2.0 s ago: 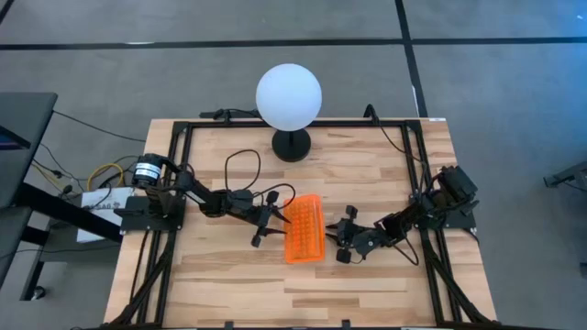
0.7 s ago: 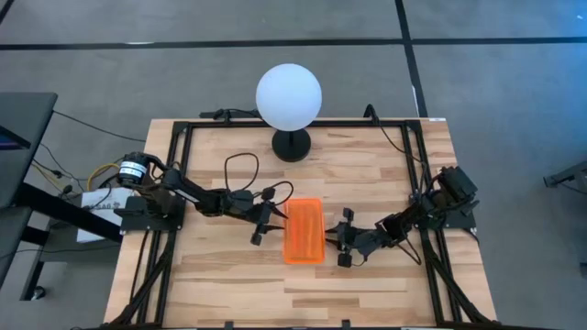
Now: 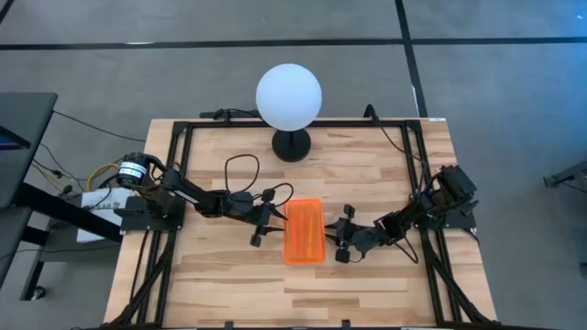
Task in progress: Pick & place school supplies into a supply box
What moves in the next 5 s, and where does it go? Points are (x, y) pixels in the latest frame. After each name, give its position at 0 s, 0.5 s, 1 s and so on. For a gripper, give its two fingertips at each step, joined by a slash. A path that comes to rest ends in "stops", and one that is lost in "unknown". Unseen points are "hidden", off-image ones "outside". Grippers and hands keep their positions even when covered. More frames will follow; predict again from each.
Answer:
robot's left gripper: (288, 219)/(286, 228) (294, 216)/(291, 226) (292, 198)/(293, 208) (252, 189)/(254, 199) (246, 189)/(247, 199) (244, 191)/(245, 201) (234, 186)/(235, 197) (229, 186)/(230, 196) stops
robot's right gripper: (322, 234)/(323, 228) (323, 233)/(324, 227) (333, 220)/(335, 214) (354, 205)/(355, 198) (351, 197)/(351, 190) (352, 193)/(352, 186) (363, 192)/(363, 185) (368, 192)/(368, 185) stops

